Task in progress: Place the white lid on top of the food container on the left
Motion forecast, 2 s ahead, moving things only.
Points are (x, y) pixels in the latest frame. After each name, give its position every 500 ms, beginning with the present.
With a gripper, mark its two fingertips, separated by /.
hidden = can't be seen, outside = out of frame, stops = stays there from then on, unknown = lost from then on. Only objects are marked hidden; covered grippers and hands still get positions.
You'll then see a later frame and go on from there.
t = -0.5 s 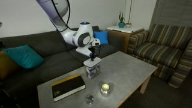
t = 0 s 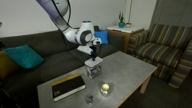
gripper: (94, 60)/(94, 60) (96, 60)/(96, 60) (96, 56)/(95, 56) (97, 54)/(92, 53) (97, 54)/(90, 52)

